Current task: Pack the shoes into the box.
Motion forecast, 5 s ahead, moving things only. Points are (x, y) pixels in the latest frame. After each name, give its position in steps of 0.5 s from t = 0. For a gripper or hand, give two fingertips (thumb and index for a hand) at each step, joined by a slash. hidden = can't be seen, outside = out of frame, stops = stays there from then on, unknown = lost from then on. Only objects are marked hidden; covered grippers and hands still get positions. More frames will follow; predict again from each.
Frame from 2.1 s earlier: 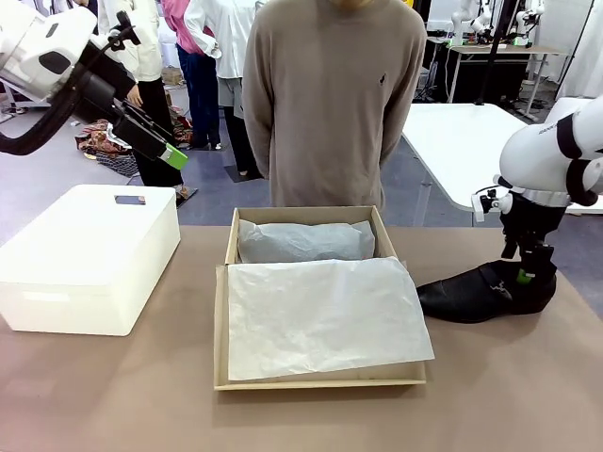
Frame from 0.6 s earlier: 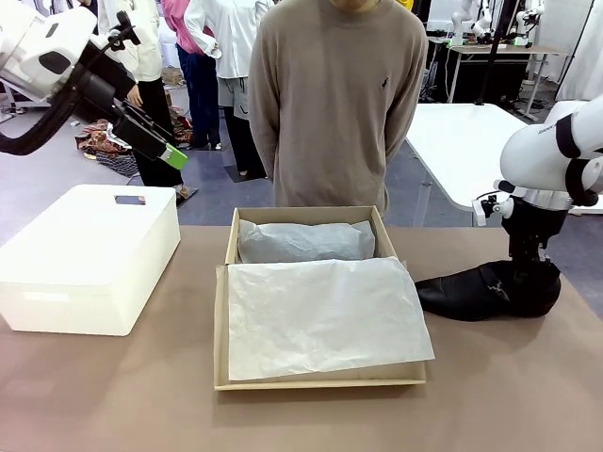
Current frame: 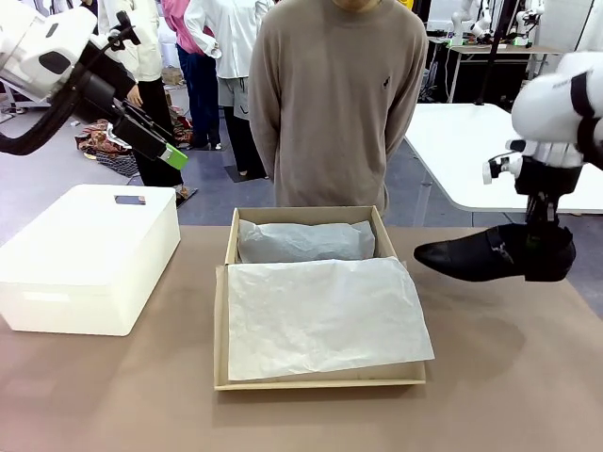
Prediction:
black leather shoe: (501, 254) (497, 241) (492, 227) (476, 214) (446, 201) (426, 199) (428, 201) (410, 193) (371, 193) (349, 203) (332, 211)
robot's right gripper: (529, 249)/(530, 250) (525, 225)/(525, 226) (522, 225)/(522, 226) (506, 216)/(505, 217) (472, 210)/(469, 210) (452, 208)/(449, 208) (453, 210)/(451, 210) (433, 203)/(430, 202) (390, 204)/(388, 203) (347, 220)/(344, 219) (348, 222)/(345, 221)

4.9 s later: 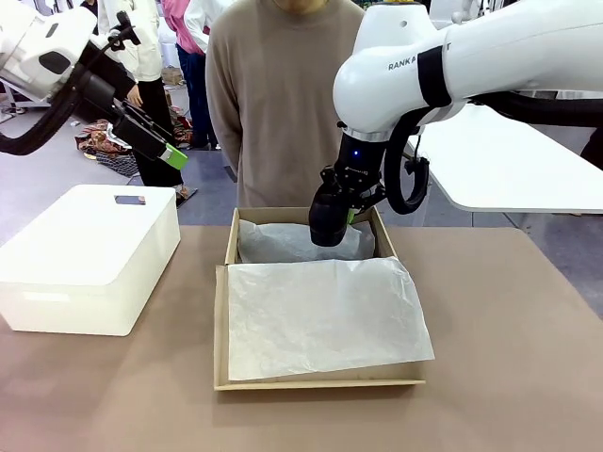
black leather shoe: (332, 211) (332, 211) (328, 208) (327, 205) (324, 206) (326, 209) (321, 219) (314, 222) (312, 228) (308, 237) (305, 244)
robot's right gripper: (347, 222)/(345, 221) (348, 222)/(346, 221) (339, 221)/(337, 219) (322, 216)/(320, 214) (311, 219)/(309, 217) (311, 220)/(309, 219) (297, 231)/(296, 229) (287, 234)/(286, 232) (283, 239)/(283, 237) (279, 246)/(279, 244) (277, 258)/(277, 256)

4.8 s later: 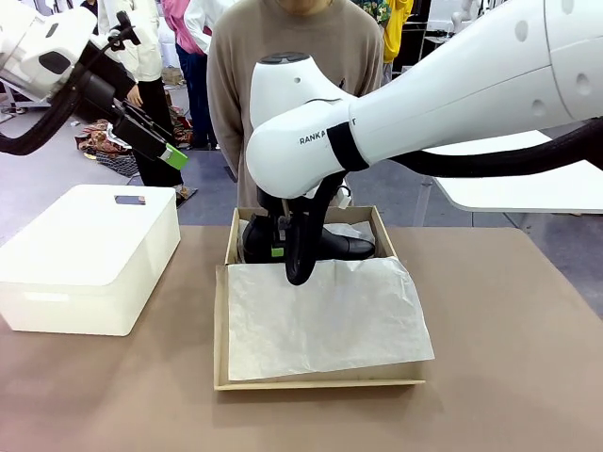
black leather shoe: (305, 243) (305, 246) (304, 248) (302, 258) stops
hand on the right: outside outside outside outside outside outside outside outside (292, 168)/(293, 177) (282, 191)/(285, 201) (265, 231)/(270, 240)
robot's right gripper: (277, 254)/(277, 253) (276, 259)/(276, 257) (275, 261)/(275, 260) (270, 253)/(270, 239) (273, 232)/(274, 206) (272, 231)/(273, 203) (273, 231)/(273, 204) (318, 212)/(296, 187) (393, 195)/(345, 184) (408, 196)/(357, 189) (407, 196)/(356, 189)

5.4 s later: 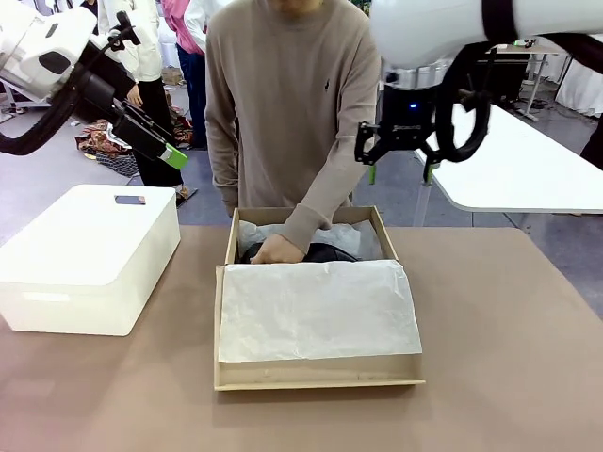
white tissue paper sheet: (318, 311) (316, 305) (313, 297) (310, 286) (309, 262) (309, 243) stops
hand on the left: (238, 218)/(234, 225) (240, 217)/(235, 224) (241, 214)/(237, 222) (246, 212)/(242, 221) (268, 211)/(262, 222) (285, 208)/(277, 222) (286, 215)/(275, 226) (286, 201)/(276, 210) (282, 184)/(275, 194) (263, 210)/(257, 220) outside
hand on the right: (252, 263)/(259, 271) (271, 273)/(282, 281) (297, 287)/(312, 294) (317, 287)/(335, 296) (315, 237)/(330, 253) (316, 197)/(331, 218) (314, 197)/(337, 222) (336, 186)/(356, 205) (371, 182)/(380, 190) (384, 222)/(391, 231) outside
robot's right gripper: (425, 183)/(373, 183) (457, 178)/(415, 185) (481, 187)/(450, 198) (479, 185)/(448, 196) (476, 185)/(453, 199) (474, 205)/(476, 222) (469, 219)/(479, 228) (467, 219)/(468, 219) (466, 214)/(467, 214) (463, 218)/(463, 218) (456, 240)/(456, 240)

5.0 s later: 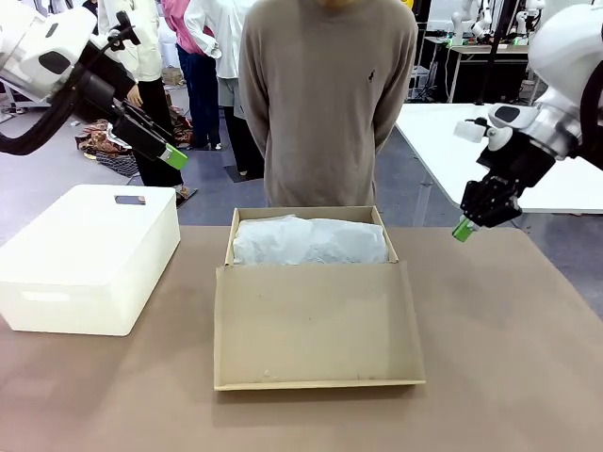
robot's right gripper: (456, 240)/(456, 240) (452, 271)/(452, 271) (445, 278)/(445, 278) (445, 278)/(445, 278) (438, 282)/(439, 282) (425, 299)/(425, 299) (417, 302)/(417, 302) (412, 313)/(412, 313) (404, 319)/(404, 319) (402, 326)/(402, 327) (403, 324)/(403, 324)

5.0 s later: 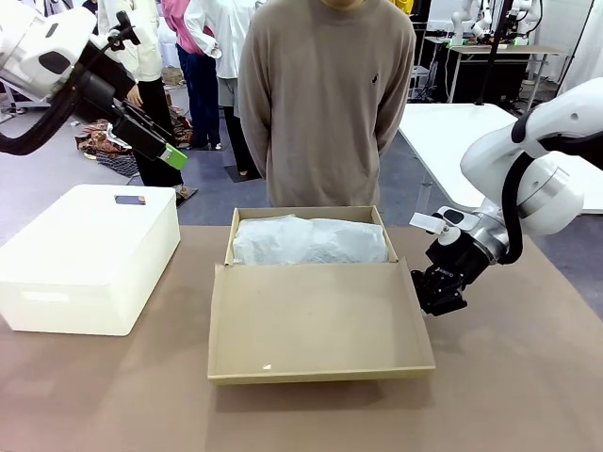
cardboard shoebox with hinged lid: (317, 299) (317, 288) (313, 260) (311, 240) (310, 236) (310, 255) stops
robot's right gripper: (403, 324)/(403, 324) (398, 310)/(398, 310) (392, 285)/(393, 285) (389, 260)/(389, 260) (384, 239)/(384, 239) (378, 230)/(378, 230) (378, 232)/(378, 232) (378, 232)/(378, 232) (382, 225)/(382, 226) (409, 209)/(409, 212) (430, 198)/(426, 206)

